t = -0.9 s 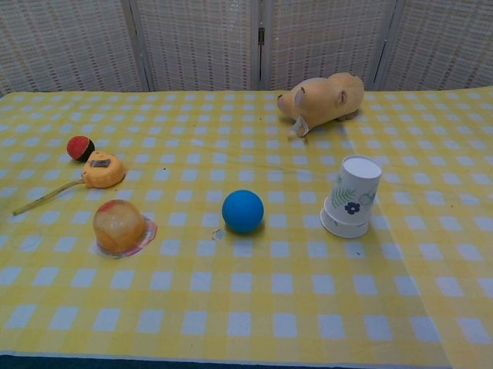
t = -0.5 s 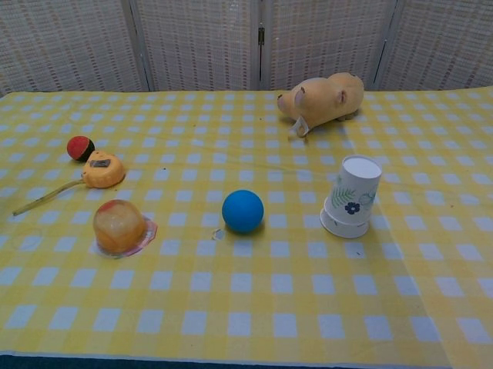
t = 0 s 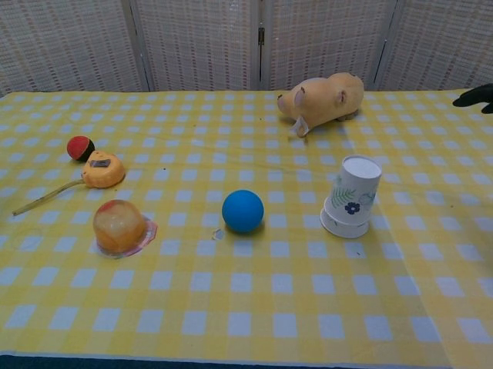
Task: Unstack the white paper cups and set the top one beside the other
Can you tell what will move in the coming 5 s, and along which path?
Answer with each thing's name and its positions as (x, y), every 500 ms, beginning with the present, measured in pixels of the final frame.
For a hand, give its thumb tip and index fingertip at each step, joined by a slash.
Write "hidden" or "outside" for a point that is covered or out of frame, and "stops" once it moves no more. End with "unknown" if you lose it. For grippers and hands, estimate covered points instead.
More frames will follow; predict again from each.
white paper cup with green fern and dark flower: (354, 190) (354, 190) (354, 190) (354, 190) (354, 190) (354, 188) (364, 172) (375, 168) (371, 165) (383, 143) (431, 135)
white paper cup with light blue flower: (350, 202) (350, 202) (350, 202) (350, 202) (350, 202) (350, 201) (359, 186) (370, 182) (367, 184) (364, 190) (369, 188)
five-fingered robot hand: (491, 161)/(453, 104) (416, 187)/(370, 135) (384, 189)/(343, 148) (371, 185)/(337, 156) (367, 184)/(339, 161) (367, 179)/(341, 160) (379, 163)/(351, 144) (390, 161)/(359, 142) (386, 158)/(356, 137) (403, 135)/(371, 113) (455, 126)/(421, 104)

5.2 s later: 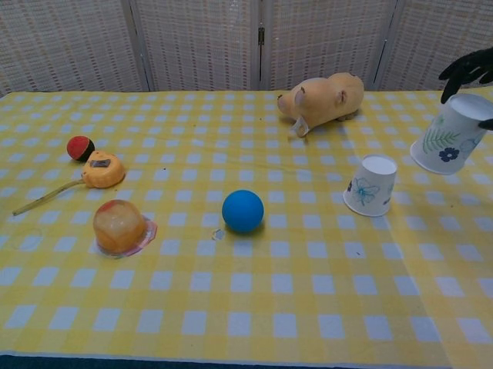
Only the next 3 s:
white paper cup with green fern and dark flower: (452, 134) (453, 157) (425, 174) (422, 180) (427, 182) stops
five-fingered robot hand: (478, 125)/(443, 102) (472, 151)/(442, 130) (438, 168)/(414, 149) (435, 173)/(408, 150) (440, 173)/(408, 143) (462, 148)/(428, 106) outside

